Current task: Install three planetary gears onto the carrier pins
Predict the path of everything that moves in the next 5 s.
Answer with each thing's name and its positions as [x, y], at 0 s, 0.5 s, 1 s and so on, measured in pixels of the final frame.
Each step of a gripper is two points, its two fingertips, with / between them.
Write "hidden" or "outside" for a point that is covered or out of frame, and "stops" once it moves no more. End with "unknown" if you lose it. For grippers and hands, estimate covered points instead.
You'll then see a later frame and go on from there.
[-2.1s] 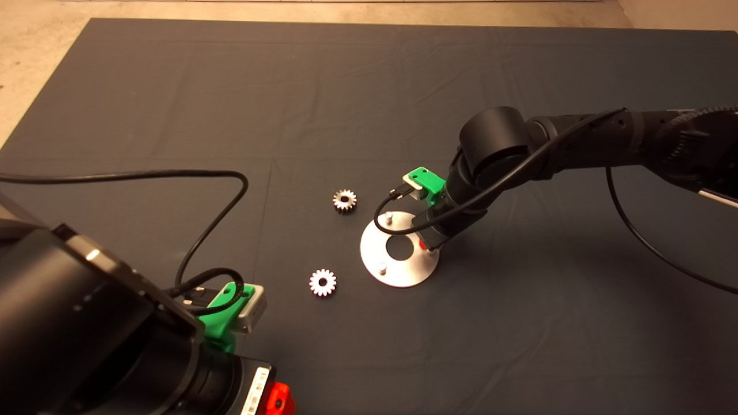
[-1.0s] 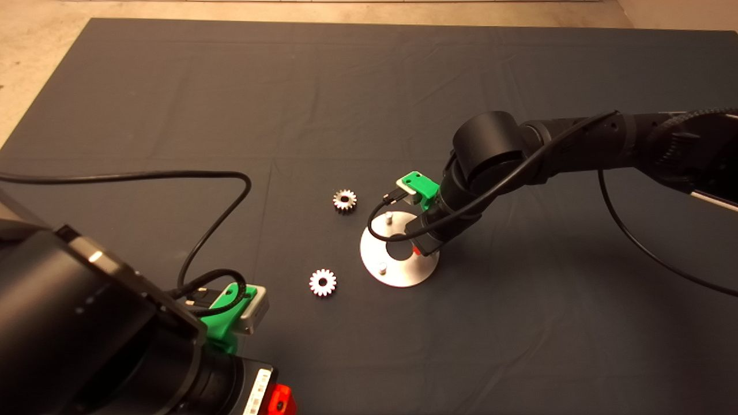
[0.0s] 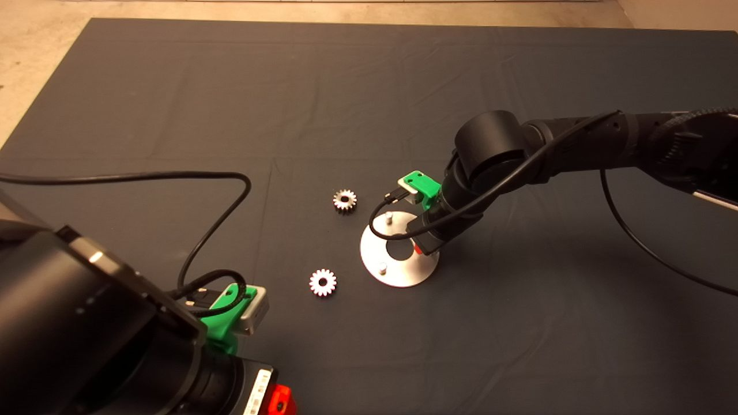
robot's left gripper: [204, 401]/outside [204, 401]/outside [204, 401]/outside [206, 401]/outside [206, 404]/outside [206, 404]/outside [207, 404]/outside [208, 404]/outside [240, 365]/[313, 381] [301, 329]/[370, 343] [313, 299]/[378, 306]
robot's right gripper: [420, 248]/[436, 238] [426, 245]/[442, 235] [426, 247]/[442, 237] [422, 261]/[438, 250] [421, 262]/[437, 251] [421, 262]/[438, 251] [424, 249]/[443, 236] [436, 225]/[460, 210] [490, 232]/[521, 214] [543, 277]/[584, 256] [572, 303]/[617, 281]

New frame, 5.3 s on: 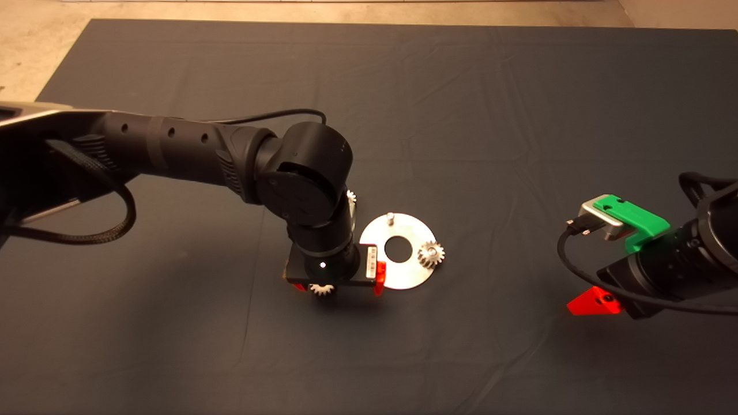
robot's left gripper: [313, 292]/[376, 293] [298, 295]/[357, 289] [297, 297]/[355, 293] [299, 299]/[356, 298] [301, 290]/[355, 292] [302, 283]/[353, 285] [304, 281]/[350, 284] [305, 286]/[350, 288] [306, 286]/[349, 288] [307, 283]/[344, 285] [307, 282]/[340, 285]
robot's right gripper: [576, 308]/[620, 285] [578, 310]/[623, 287] [584, 312]/[629, 290] stops

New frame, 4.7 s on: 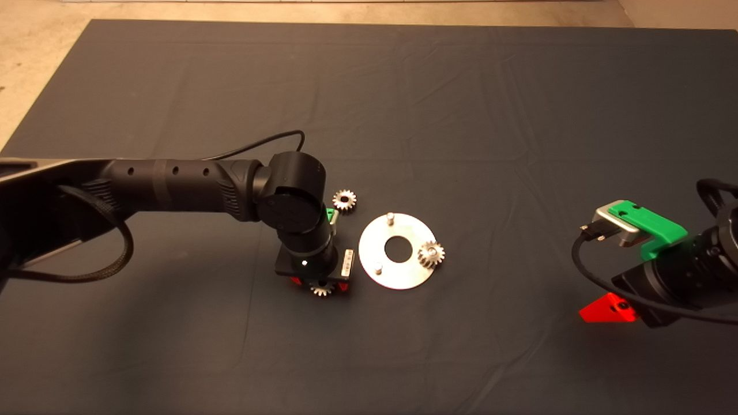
small silver gear: [323, 282] [323, 282] [319, 282] [318, 282] [324, 280] [331, 277] [338, 269] [340, 261] [351, 266] [366, 269] [376, 270]
robot's left gripper: [307, 283]/[342, 285] [308, 282]/[339, 285] [311, 282]/[336, 284] [313, 283]/[334, 284] [315, 283]/[333, 284] [315, 283]/[333, 284] [335, 269]/[352, 270] [337, 259]/[355, 261] [347, 267]/[366, 269] [366, 272]/[385, 274] [372, 270]/[390, 273]

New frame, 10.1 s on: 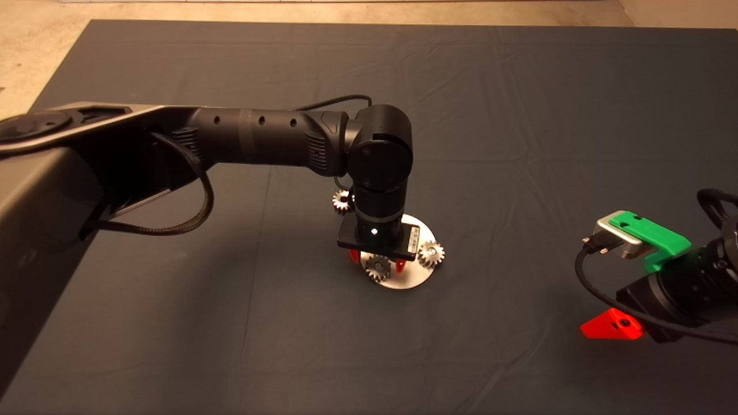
robot's left gripper: [365, 265]/[398, 270] [351, 244]/[389, 249] [338, 230]/[379, 236] [332, 222]/[375, 228] [320, 219]/[364, 224] [320, 218]/[363, 222] [320, 216]/[363, 221] [318, 206]/[361, 212] [322, 199]/[364, 205] [326, 200]/[364, 205] [329, 199]/[365, 204]

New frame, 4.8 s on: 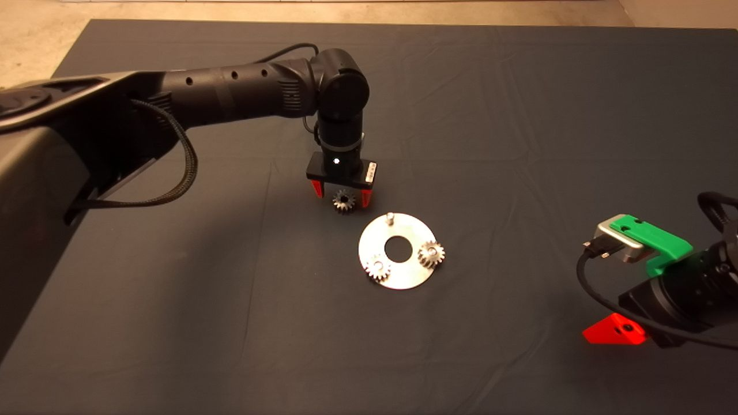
robot's left gripper: [329, 199]/[364, 204] [332, 201]/[364, 205] [337, 208]/[365, 212] [340, 207]/[365, 211] stops

